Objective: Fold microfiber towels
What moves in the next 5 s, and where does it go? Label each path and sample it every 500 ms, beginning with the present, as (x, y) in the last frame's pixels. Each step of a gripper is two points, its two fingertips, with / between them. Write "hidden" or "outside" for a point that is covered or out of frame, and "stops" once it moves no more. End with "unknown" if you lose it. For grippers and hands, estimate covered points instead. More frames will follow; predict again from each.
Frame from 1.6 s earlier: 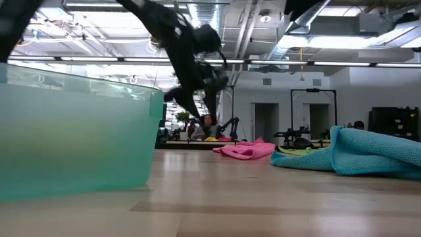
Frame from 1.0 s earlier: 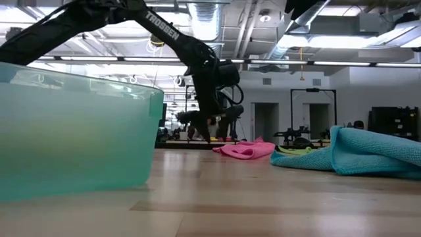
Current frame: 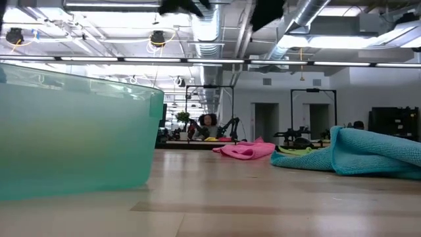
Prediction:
pink microfiber towel: (246, 150) (247, 150) (248, 151) (249, 151) (217, 96) (238, 120) (249, 134) (254, 142) (259, 149) stops
robot's left gripper: (202, 15)/(208, 7) outside outside outside (136, 1)/outside (140, 38)/(147, 34) (144, 38)/(150, 34) (144, 38)/(150, 34) (143, 38)/(150, 34) (144, 38)/(151, 33) (145, 36)/(152, 31)
robot's right gripper: (249, 28)/(250, 34) (230, 120)/(227, 121) (242, 147)/(242, 146) (248, 148)/(248, 148) (227, 60)/(227, 61) (243, 91)/(243, 91) (279, 115)/(277, 116) (256, 97)/(244, 100) (283, 166)/(264, 162) (271, 124)/(257, 123) (284, 164)/(269, 161)

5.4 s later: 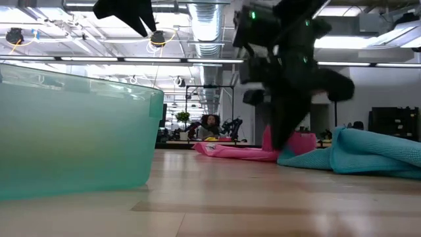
pink microfiber towel: (262, 149) (271, 100) (288, 103) (324, 105) (345, 110) (350, 111) (352, 112) stops
robot's left gripper: (148, 35)/(155, 31) (183, 25)/(189, 18) (199, 62)/(204, 54) (204, 65)/(209, 50) (260, 89)/(266, 74) (300, 117)/(306, 104) (315, 127)/(320, 117) (321, 130)/(326, 124) (319, 149)/(325, 143) (320, 149)/(323, 144) (320, 139)/(321, 138)
robot's right gripper: (277, 147)/(276, 147) (264, 42)/(264, 42) (273, 27)/(273, 28) (347, 4)/(346, 5) outside/(420, 2) outside outside outside outside outside outside

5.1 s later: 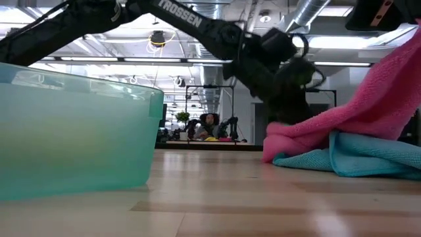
pink microfiber towel: (354, 111) (306, 78) (243, 44) (219, 67) (204, 105) (208, 119) (213, 133) (214, 137) stops
robot's left gripper: (322, 126)/(322, 126) (259, 68)/(259, 68) (212, 17)/(212, 17) (178, 45)/(178, 45) (183, 77)/(184, 77) (181, 109)/(185, 102) (181, 131)/(184, 129) (174, 134)/(176, 132) (167, 120)/(172, 117) (159, 123)/(167, 119) (166, 131)/(175, 127)
robot's right gripper: outside/(420, 17) (377, 8)/(376, 9) outside (257, 20)/(258, 21) (239, 70)/(239, 70) (238, 98)/(238, 99) (240, 97)/(240, 97) (242, 98)/(242, 99) stops

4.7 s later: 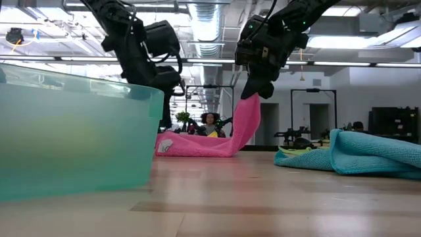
pink microfiber towel: (214, 137) (214, 137) (213, 136) (207, 120) (212, 101) (209, 101) (204, 105) (203, 120) (201, 132) (202, 134) (204, 136)
robot's left gripper: (161, 132)/(170, 127) (166, 132)/(175, 129) (174, 128)/(174, 128) (180, 90)/(180, 90) (159, 37)/(159, 37) (154, 54)/(154, 54) (165, 40)/(165, 40) (156, 79)/(156, 79) (140, 94)/(140, 94) (150, 103)/(150, 103) (154, 122)/(154, 122)
robot's right gripper: (243, 98)/(243, 99) (243, 98)/(243, 99) (243, 98)/(243, 99) (243, 92)/(243, 92) (251, 32)/(251, 32) (242, 47)/(243, 48) (239, 51)/(240, 51) (236, 84)/(236, 84) (241, 110)/(241, 111) stops

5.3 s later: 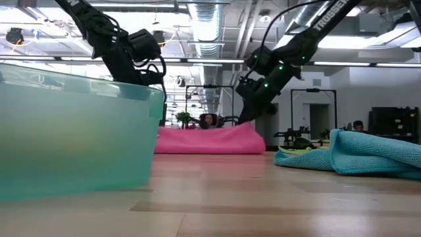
pink microfiber towel: (203, 140) (203, 141) (202, 144) (200, 148) (200, 148) (200, 148) (201, 149) (204, 150) (207, 150) stops
robot's left gripper: (153, 123)/(153, 123) (157, 125)/(157, 125) (155, 126)/(155, 126) (154, 126)/(156, 127) (161, 120)/(164, 118) (166, 115)/(167, 113) (167, 117)/(168, 116) (179, 112)/(179, 112) stops
robot's right gripper: (238, 124)/(239, 124) (238, 126)/(239, 126) (239, 131)/(241, 131) (237, 127)/(242, 129) (240, 138)/(246, 140) (247, 143)/(251, 145) (258, 156)/(262, 158) (266, 127)/(271, 128) (265, 151)/(270, 153) (259, 148)/(263, 150) (262, 153)/(263, 153)

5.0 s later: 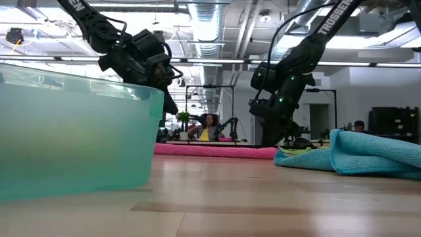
pink microfiber towel: (209, 151) (213, 149) (213, 149) (213, 150) (214, 151) (214, 151) (216, 151) (219, 150) stops
robot's left gripper: (177, 112)/(177, 111) (177, 112)/(177, 111) (189, 100)/(189, 100) (194, 133)/(194, 133) (192, 145)/(192, 145) (193, 145)/(193, 145) (188, 149)/(188, 149) (184, 155)/(184, 155) (183, 156)/(183, 156) (183, 156)/(183, 156) (189, 128)/(189, 128)
robot's right gripper: (262, 153)/(263, 153) (260, 137)/(261, 137) (263, 144)/(264, 144) (262, 149)/(262, 149) (265, 150)/(265, 150) (265, 150)/(265, 150) (265, 151)/(266, 151) (272, 147)/(273, 147) (278, 144)/(278, 144) (275, 143)/(276, 143) (270, 130)/(274, 130)

